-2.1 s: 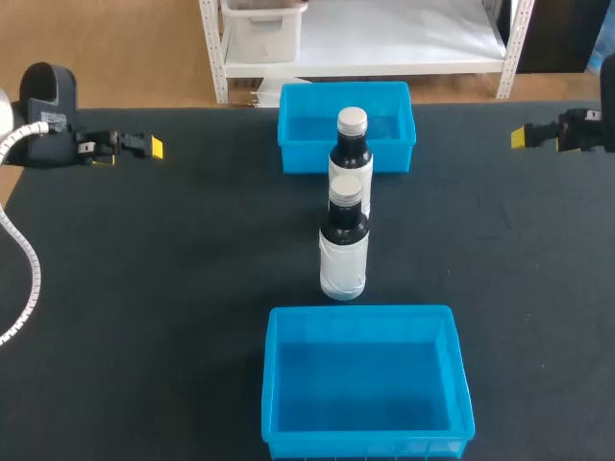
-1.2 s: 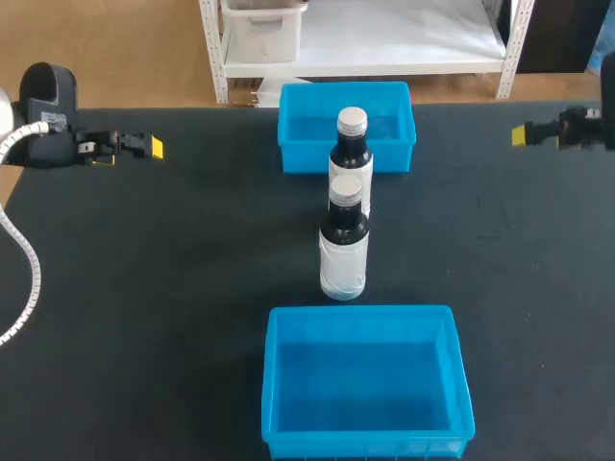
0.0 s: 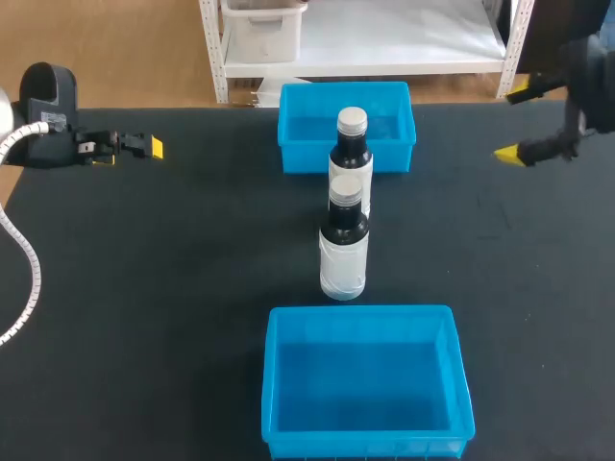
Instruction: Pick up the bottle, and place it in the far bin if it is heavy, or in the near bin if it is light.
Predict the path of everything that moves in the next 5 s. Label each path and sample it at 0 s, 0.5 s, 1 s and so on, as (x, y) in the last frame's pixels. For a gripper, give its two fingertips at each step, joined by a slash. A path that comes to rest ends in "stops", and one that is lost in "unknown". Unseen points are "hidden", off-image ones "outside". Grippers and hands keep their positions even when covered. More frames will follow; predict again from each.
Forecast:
dark bottle with white label: (344, 241) (344, 241) (344, 241) (344, 241) (344, 241) (344, 241) (344, 241) (344, 241) (346, 238) (350, 230) (354, 223)
robot's right gripper: (499, 153)/(508, 101) (470, 188)/(459, 138) (415, 213)/(407, 164) (381, 236)/(375, 188) (355, 234)/(351, 189) (340, 235)/(338, 191) (337, 234)/(335, 191) (335, 231)/(334, 196) (335, 225)/(334, 204) (336, 222)/(335, 201) (344, 205)/(344, 184)

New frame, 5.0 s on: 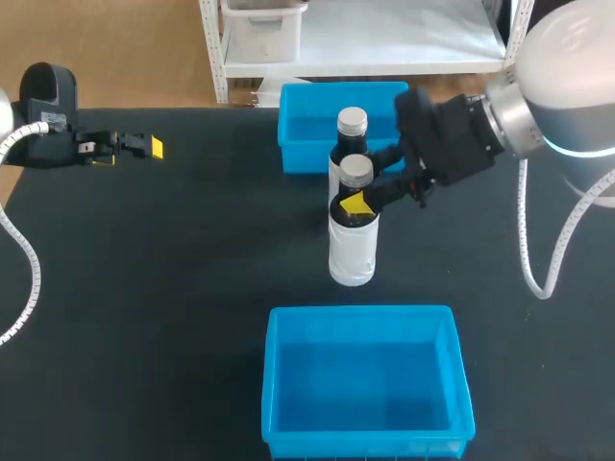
dark bottle with white label: (354, 223) (363, 198) (369, 178) (366, 175) (373, 169) (419, 152) (454, 130) (443, 95) (426, 64) (382, 60) (349, 68)
robot's right gripper: (344, 205)/(344, 184) (354, 174)/(354, 152) (360, 159)/(360, 137) (353, 157)/(353, 134) (358, 154)/(359, 130) (409, 139)/(412, 117) (456, 108)/(459, 87) (458, 73)/(460, 53) (419, 43)/(420, 23) (373, 42)/(373, 24) (336, 47)/(336, 31)

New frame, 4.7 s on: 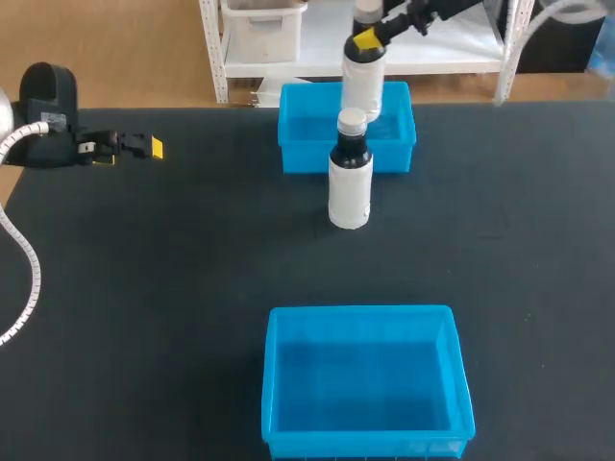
dark bottle with white label: (364, 60) (339, 73) (322, 83) (314, 88) (314, 97) stops
robot's right gripper: (355, 42)/(355, 25) (330, 54)/(330, 38) (310, 65)/(312, 48) (303, 69)/(307, 53) (303, 79)/(307, 64) (305, 82)/(310, 66) (317, 81)/(329, 50) (385, 72)/(389, 46) (432, 89)/(426, 65) (424, 143)/(407, 113) (398, 167)/(392, 130)

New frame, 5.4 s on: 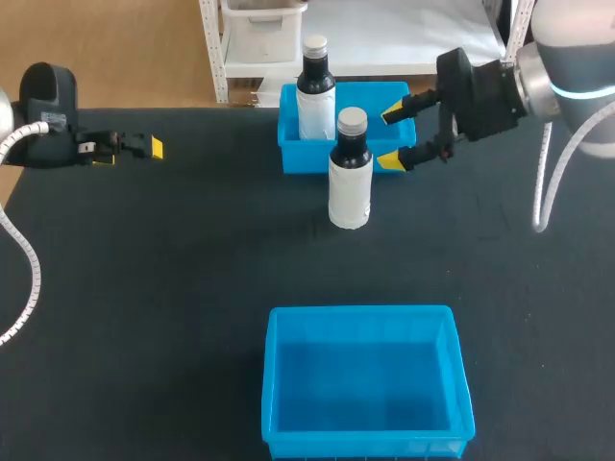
dark bottle with white label: (351, 172) (351, 172) (351, 172) (351, 172) (351, 172) (351, 170) (350, 166) (350, 163) (347, 136) (349, 110) (357, 110)
robot's right gripper: (380, 161)/(385, 121) (376, 165)/(380, 123) (359, 160)/(360, 119) (351, 158)/(349, 118) (345, 158)/(342, 119) (343, 162)/(340, 123) (342, 156)/(340, 132) (340, 148)/(339, 130) (336, 118)/(335, 99) (342, 88)/(340, 67) (362, 92)/(360, 72)

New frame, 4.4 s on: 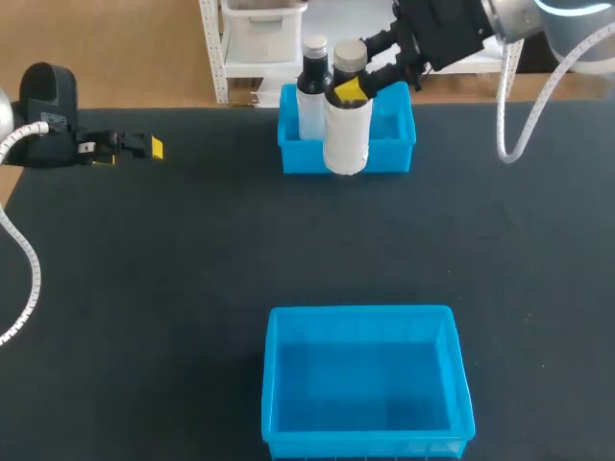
dark bottle with white label: (348, 110) (355, 110) (362, 110) (362, 107) (362, 137) (354, 192) (344, 244) (332, 290) (323, 307) (320, 318) (318, 328)
robot's right gripper: (337, 93)/(335, 72) (363, 89)/(362, 69) (351, 90)/(349, 70) (352, 87)/(349, 66) (351, 108)/(348, 84) (347, 171)/(341, 143) (333, 229)/(325, 197) (323, 279)/(314, 247) (308, 296)/(299, 265) (313, 313)/(302, 283) (308, 322)/(295, 293)

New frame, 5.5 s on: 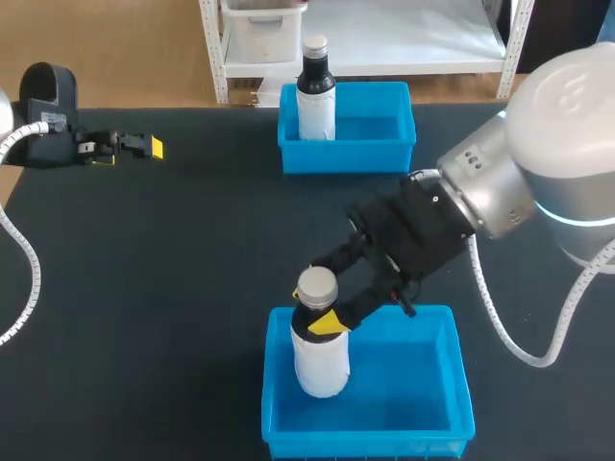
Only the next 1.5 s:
robot's right gripper: (310, 327)/(298, 298) (312, 329)/(299, 302) (323, 346)/(295, 289) (360, 317)/(335, 262)

